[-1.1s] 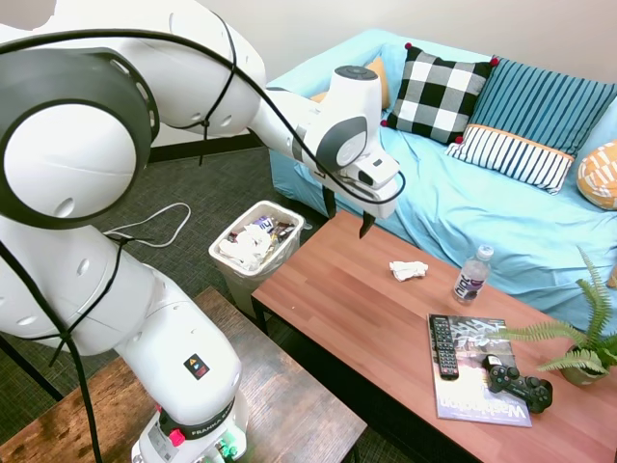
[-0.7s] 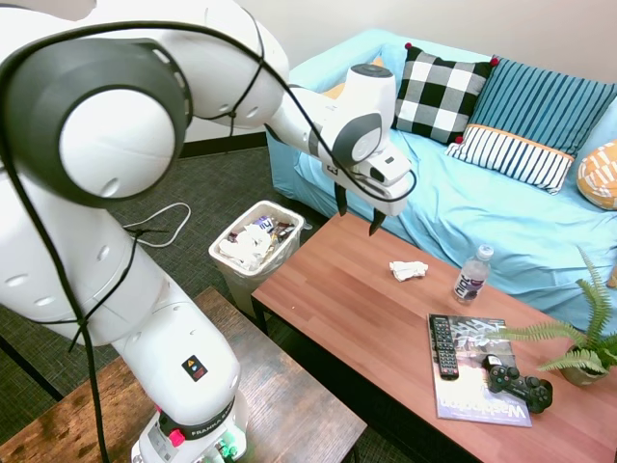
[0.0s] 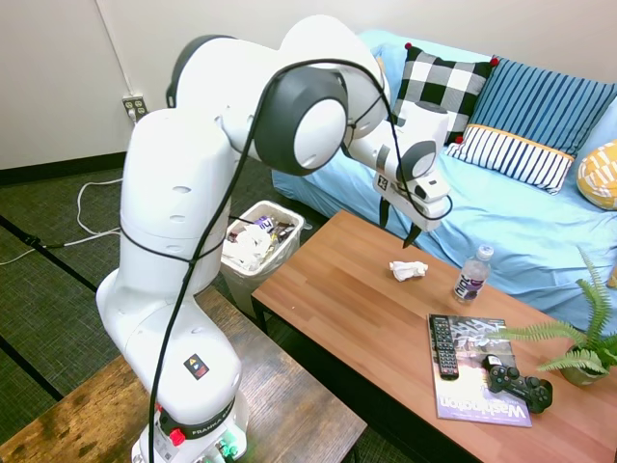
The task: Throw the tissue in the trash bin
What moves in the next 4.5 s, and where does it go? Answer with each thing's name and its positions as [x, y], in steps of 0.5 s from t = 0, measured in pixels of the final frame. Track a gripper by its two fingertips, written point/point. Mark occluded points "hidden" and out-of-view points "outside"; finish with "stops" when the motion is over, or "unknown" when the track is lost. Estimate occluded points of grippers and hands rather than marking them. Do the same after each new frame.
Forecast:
crumpled white tissue: [408, 270] [408, 270] [408, 270] [408, 270] [408, 270] [404, 259] [371, 201] [330, 200] [289, 199] [261, 199]
gripper: [406, 245]/[386, 227] [418, 263]/[401, 245] [422, 274]/[406, 256] [419, 278]/[404, 260] [412, 275]/[403, 263] [408, 264]/[404, 260] [373, 208]/[373, 207] [304, 189]/[304, 189] [271, 198]/[271, 198] [265, 204]/[260, 204]

